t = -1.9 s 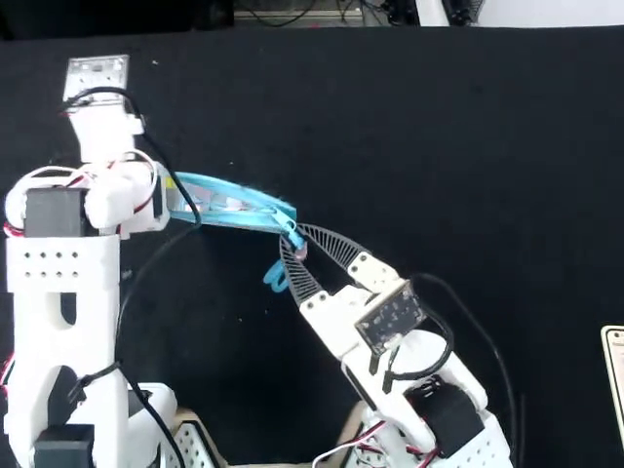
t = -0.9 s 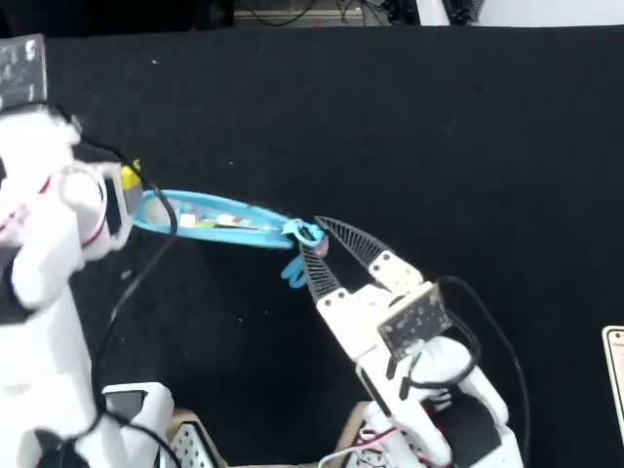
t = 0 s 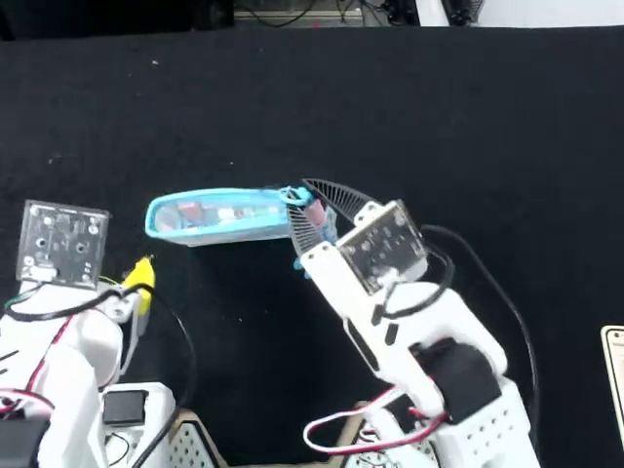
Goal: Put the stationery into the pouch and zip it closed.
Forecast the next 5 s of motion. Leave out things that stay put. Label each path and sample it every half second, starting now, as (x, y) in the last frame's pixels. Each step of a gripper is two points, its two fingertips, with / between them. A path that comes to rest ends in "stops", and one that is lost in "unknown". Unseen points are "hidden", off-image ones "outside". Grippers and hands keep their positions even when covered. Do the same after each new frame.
blue-trimmed mesh pouch: (224, 215) (218, 206) (212, 197) (208, 189) (205, 192) (203, 182) (203, 176) (203, 180) (246, 181) (299, 184) (334, 187)
left gripper: (96, 252)/(152, 255) (115, 230)/(167, 234) (135, 209)/(182, 213) (161, 205)/(203, 209) (219, 240)/(263, 259) (224, 230)/(274, 251) (206, 224)/(260, 238) (205, 227)/(260, 240) (212, 225)/(265, 239) (214, 225)/(266, 241) (226, 223)/(275, 246)
right gripper: (287, 193)/(302, 179) (279, 204)/(294, 188) (271, 215)/(285, 197) (265, 222)/(277, 202) (262, 218)/(275, 199) (260, 218)/(273, 199) (260, 218)/(273, 199) (260, 217)/(273, 199) (260, 216)/(273, 201) stops

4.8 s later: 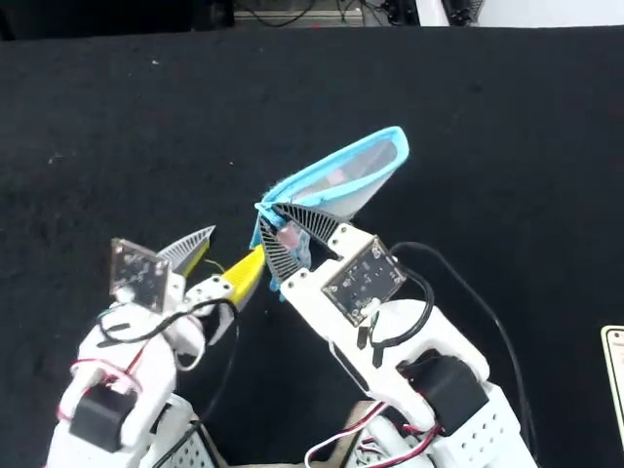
blue-trimmed mesh pouch: (331, 185) (337, 189) (338, 190) (338, 190) (318, 189) (292, 188) (266, 187) (264, 199) (262, 210) (255, 219) (254, 221)
left gripper: (215, 225)/(267, 242) (242, 220)/(286, 252) (253, 214)/(282, 244) (259, 216)/(286, 248) (246, 219)/(267, 244) (228, 222)/(243, 239) (209, 226)/(218, 233) (204, 223)/(233, 240) (206, 214)/(248, 237) (211, 206)/(250, 227) (210, 232)/(248, 262)
right gripper: (259, 214)/(272, 204) (267, 214)/(280, 204) (268, 214)/(282, 204) (268, 214)/(282, 204) (265, 215)/(280, 204) (262, 216)/(277, 205) (258, 217)/(275, 206) (260, 225)/(276, 212) (262, 229)/(280, 216) (264, 233)/(285, 219) (264, 233)/(286, 220)

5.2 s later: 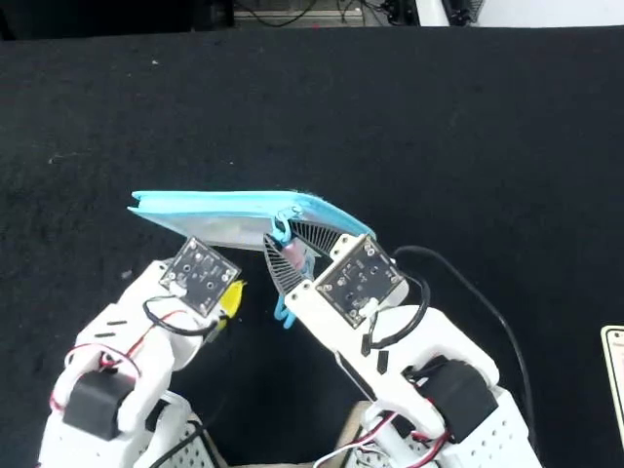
blue-trimmed mesh pouch: (253, 221) (253, 221) (253, 221) (253, 222) (255, 232) (263, 228) (273, 220) (279, 209) (277, 204) (274, 214) (267, 218)
left gripper: (208, 247)/(245, 282) (176, 188)/(223, 207) (184, 183)/(221, 212) (214, 195)/(238, 227) (239, 215)/(258, 244) (253, 233)/(272, 262) (264, 251)/(286, 281) (276, 261)/(298, 292) (267, 249)/(293, 277) (267, 260)/(286, 289) (263, 248)/(279, 281)
right gripper: (264, 233)/(286, 220) (264, 233)/(286, 220) (264, 233)/(286, 220) (266, 235)/(287, 223) (283, 255)/(301, 242) (293, 261)/(310, 249) (301, 263)/(317, 251) (307, 265)/(323, 254) stops

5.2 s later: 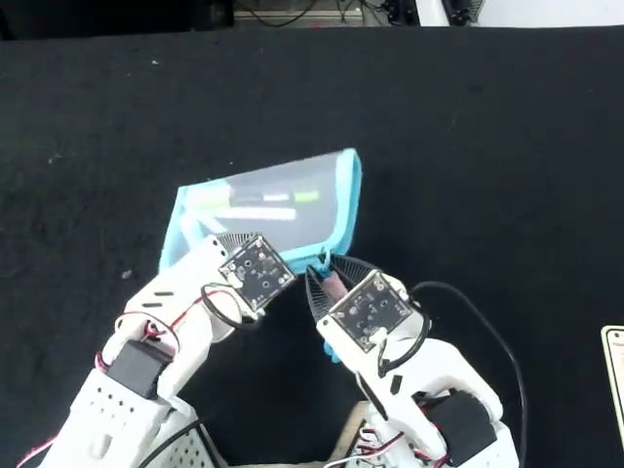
blue-trimmed mesh pouch: (262, 216) (262, 217) (262, 217) (262, 217) (262, 217) (262, 217) (260, 213) (258, 209) (258, 218) (257, 227) (245, 224)
left gripper: (259, 233)/(276, 267) (265, 250)/(286, 285) (270, 253)/(289, 288) (272, 252)/(287, 281) (273, 253)/(284, 273) (275, 249)/(281, 259) (274, 244)/(288, 262) (273, 239)/(294, 265) (279, 242)/(294, 260) (286, 246)/(294, 255) (258, 245)/(266, 253)
right gripper: (307, 265)/(323, 254) (307, 265)/(323, 254) (307, 265)/(323, 254) (307, 265)/(323, 254) (307, 265)/(323, 254) (307, 265)/(323, 254) (307, 265)/(323, 254) (307, 265)/(323, 254) (308, 264)/(324, 252) (308, 263)/(326, 250) (302, 253)/(318, 239)

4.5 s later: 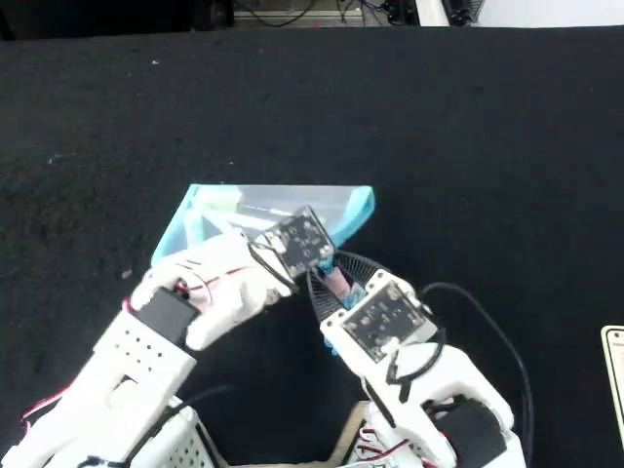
blue-trimmed mesh pouch: (257, 227) (245, 224) (232, 221) (231, 218) (224, 225) (216, 236) (210, 236) (265, 204) (278, 197) (272, 199) (272, 206)
left gripper: (286, 246)/(294, 255) (258, 245)/(266, 253) (230, 244)/(238, 251) (228, 242)/(236, 249) (230, 245)/(238, 252) (232, 244)/(240, 251) (224, 237)/(232, 244) (268, 213)/(275, 222) (254, 223)/(267, 233) (226, 230)/(267, 253) (246, 218)/(272, 243)
right gripper: (308, 263)/(326, 250) (302, 253)/(318, 239) (296, 243)/(310, 228) (290, 232)/(304, 216) (295, 216)/(313, 201) (318, 205)/(335, 194) (328, 197)/(346, 187) (345, 189)/(363, 179) (316, 201)/(333, 191) (285, 217)/(299, 206) (285, 217)/(299, 206)

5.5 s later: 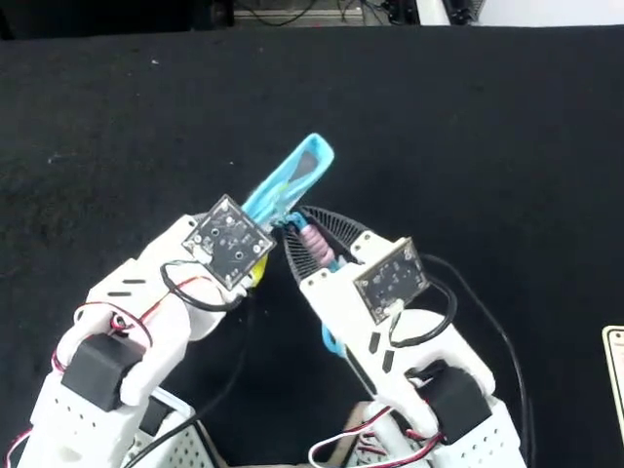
blue-trimmed mesh pouch: (265, 203) (265, 208) (264, 214) (263, 220) (265, 226) (266, 232) (259, 220) (217, 172) (141, 130) (163, 129) (184, 128)
left gripper: (236, 214)/(270, 245) (245, 224)/(270, 246) (253, 233)/(269, 247) (261, 240)/(270, 248) (263, 243)/(272, 251) (266, 246)/(275, 254) (256, 237)/(265, 244) (200, 196)/(210, 201) (131, 161)/(142, 165) (154, 155)/(164, 159) (176, 148)/(187, 152)
right gripper: (284, 217)/(298, 206) (301, 203)/(317, 191) (319, 188)/(335, 176) (337, 176)/(353, 165) (352, 174)/(368, 164) (368, 172)/(383, 163) (364, 195)/(389, 189) (348, 205)/(389, 191) (369, 197)/(380, 196) (373, 199)/(383, 198) (377, 202)/(387, 201)

